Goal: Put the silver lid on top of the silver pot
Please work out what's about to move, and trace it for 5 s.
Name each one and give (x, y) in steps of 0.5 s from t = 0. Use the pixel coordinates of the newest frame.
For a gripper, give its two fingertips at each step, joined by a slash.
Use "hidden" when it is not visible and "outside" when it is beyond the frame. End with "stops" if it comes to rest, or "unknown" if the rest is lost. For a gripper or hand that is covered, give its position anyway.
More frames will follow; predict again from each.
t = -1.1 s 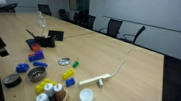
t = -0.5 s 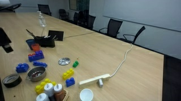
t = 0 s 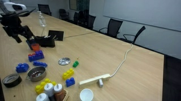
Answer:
gripper: (32, 43)/(21, 42) (41, 45)/(30, 45) (43, 45)/(32, 46) (56, 46)/(45, 47) (63, 52)/(53, 54) (63, 51)/(53, 53) (65, 56)/(56, 58) (67, 58)/(58, 60) (68, 59)/(59, 60) (66, 59)/(63, 60) (65, 61)/(65, 61)

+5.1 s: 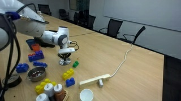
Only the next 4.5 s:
silver lid: (65, 61) (65, 60) (59, 57) (49, 58) (44, 61) (42, 64) (39, 67) (38, 68) (38, 70) (37, 71)
gripper: (65, 61)/(65, 61) (65, 60)/(65, 60) (61, 57)/(60, 57) (50, 56)/(50, 56) (34, 63)/(34, 63) (37, 64)/(37, 63) (39, 66)/(39, 66) (39, 67)/(39, 67) (36, 69)/(36, 69) (36, 70)/(36, 70)

